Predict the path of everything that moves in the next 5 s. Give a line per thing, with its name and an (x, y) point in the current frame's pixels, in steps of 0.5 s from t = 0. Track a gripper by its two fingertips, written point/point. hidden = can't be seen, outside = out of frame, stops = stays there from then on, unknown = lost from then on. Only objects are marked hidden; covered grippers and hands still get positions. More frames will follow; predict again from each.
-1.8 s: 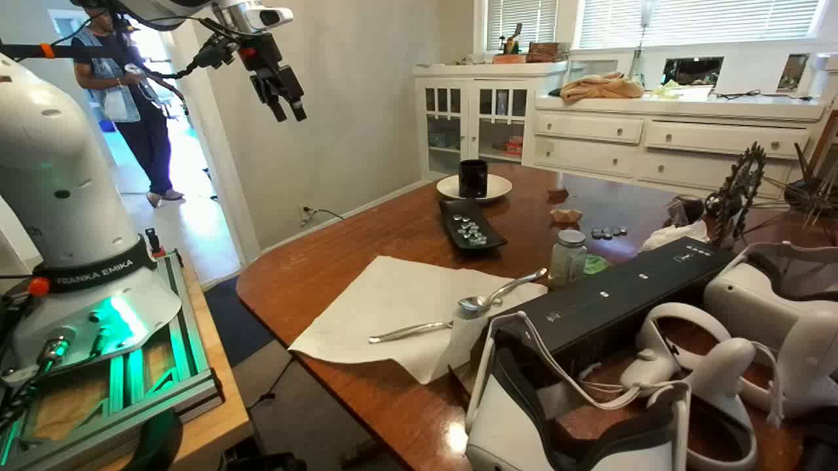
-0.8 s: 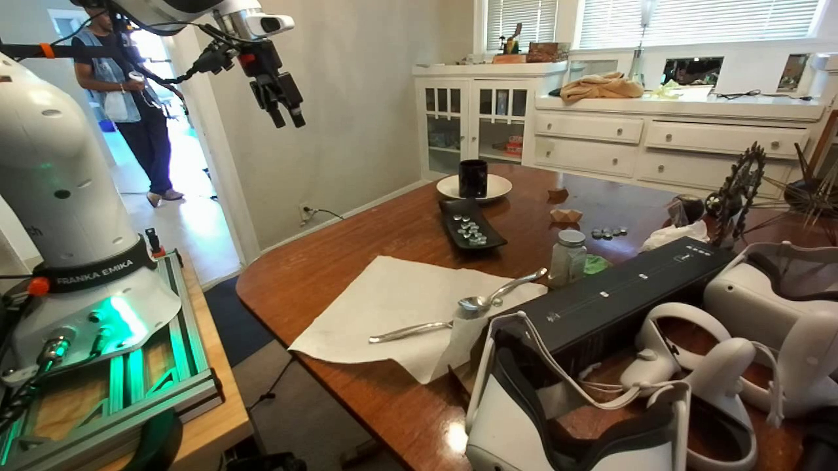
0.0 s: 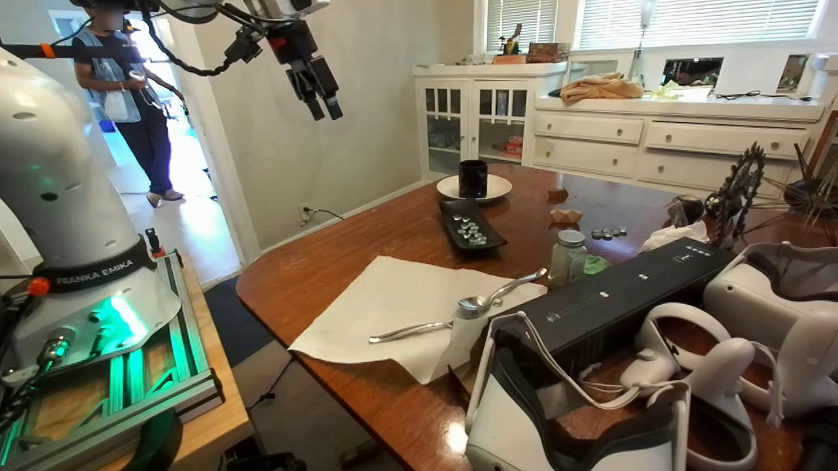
gripper: (338, 118)/(321, 119) (353, 123)/(338, 123) (353, 122)/(338, 123) (354, 122)/(338, 123) (390, 112)/(367, 114) (461, 115)/(420, 117) (515, 148)/(478, 135) (532, 166)/(496, 150) (533, 201)/(502, 182) (555, 227)/(522, 208) (550, 237)/(523, 217)

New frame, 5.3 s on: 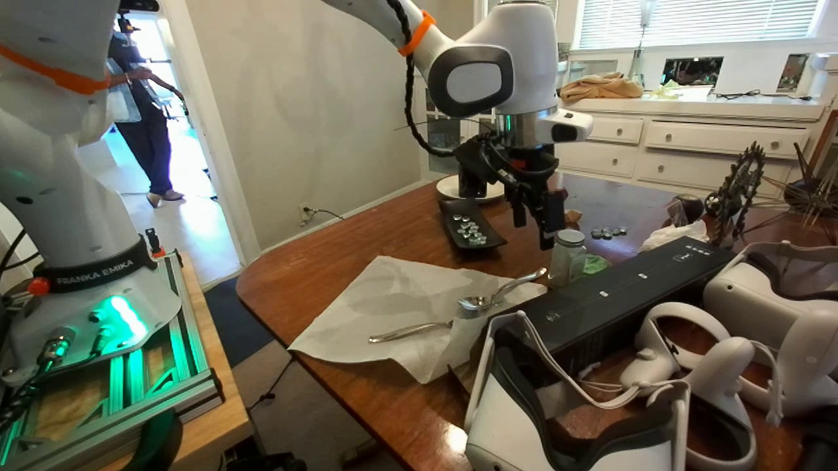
glass jar with metal lid: (567, 258) (567, 258) (567, 258) (567, 258) (569, 257) (575, 254) (581, 250) stops
gripper: (546, 248)/(520, 228) (546, 252)/(520, 232) (532, 267)/(508, 246) (530, 284)/(503, 264) (557, 282)/(522, 264) (570, 280)/(531, 263) (564, 284)/(525, 268) (554, 281)/(516, 265) (550, 296)/(515, 272) (553, 296)/(519, 272) (551, 282)/(514, 264)

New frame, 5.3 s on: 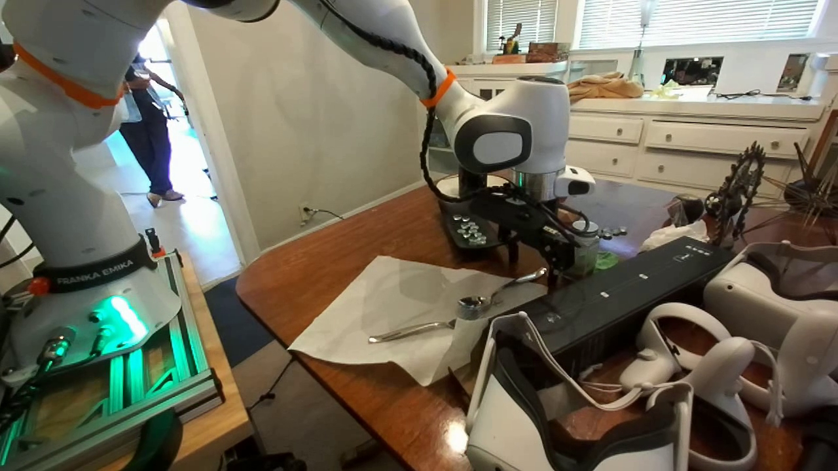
gripper: (550, 283)/(514, 265) (553, 288)/(517, 268) (548, 286)/(529, 275) (544, 284)/(533, 278) (528, 276)/(518, 269) (523, 267)/(514, 260) (545, 265)/(517, 254) (540, 282)/(507, 265) (549, 293)/(515, 273) (557, 286)/(521, 269) (553, 286)/(523, 271)

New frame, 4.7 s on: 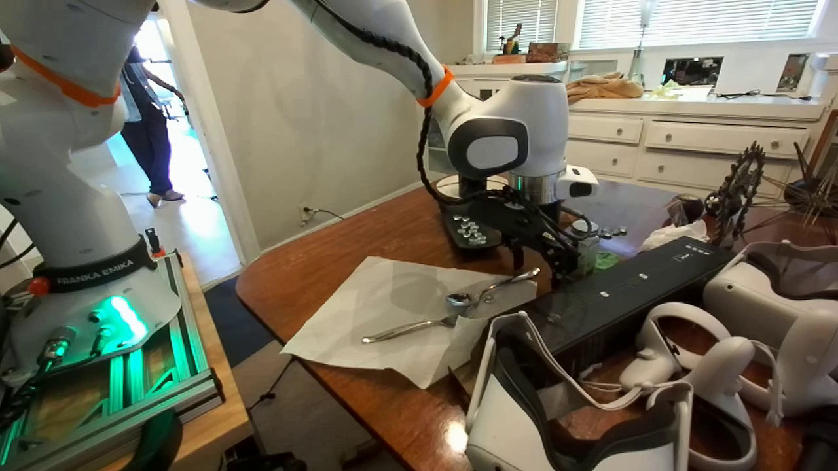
metal spoon: (487, 289) (487, 289) (491, 294) (474, 291) (459, 280) (464, 267) (467, 259) (460, 254) (454, 250) (462, 237) (478, 225)
gripper: (555, 286)/(519, 269) (551, 284)/(528, 273) (545, 278)/(536, 273) (525, 277)/(519, 272) (521, 267)/(516, 261) (524, 243)/(520, 237) (531, 243)/(529, 237) (509, 247)/(508, 241) (499, 250)/(499, 242) (509, 229)/(508, 221) (516, 217)/(516, 209)

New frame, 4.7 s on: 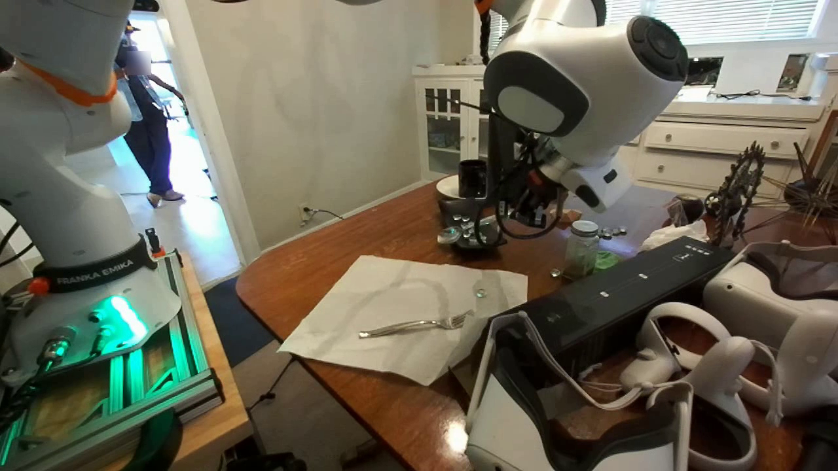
metal spoon: (473, 228) (483, 223) (489, 227) (495, 231) stops
gripper: (513, 220)/(513, 212) (519, 221)/(520, 212) (522, 230)/(524, 222) (520, 240)/(525, 214) (532, 258)/(532, 217) (544, 252)/(532, 220) (535, 241)/(526, 214) (526, 240)/(522, 222) (521, 243)/(519, 230) (517, 246)/(515, 227) (515, 238)/(515, 236)

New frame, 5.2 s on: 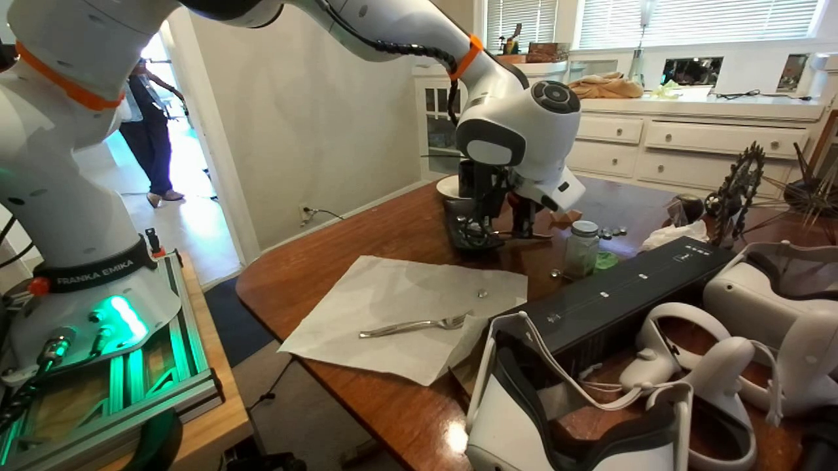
metal spoon: (501, 233) (501, 219) (501, 198) (496, 200) (484, 217) (483, 207) (489, 205) (495, 203) (501, 201) (505, 206) (508, 211)
gripper: (515, 238)/(515, 236) (517, 218)/(516, 216) (518, 198)/(517, 196) (515, 193)/(514, 191) (497, 209)/(496, 207) (491, 206)/(489, 205) (501, 197)/(499, 195) (508, 197)/(506, 196) (510, 198)/(509, 197) (511, 208)/(510, 206) (518, 208)/(516, 206)

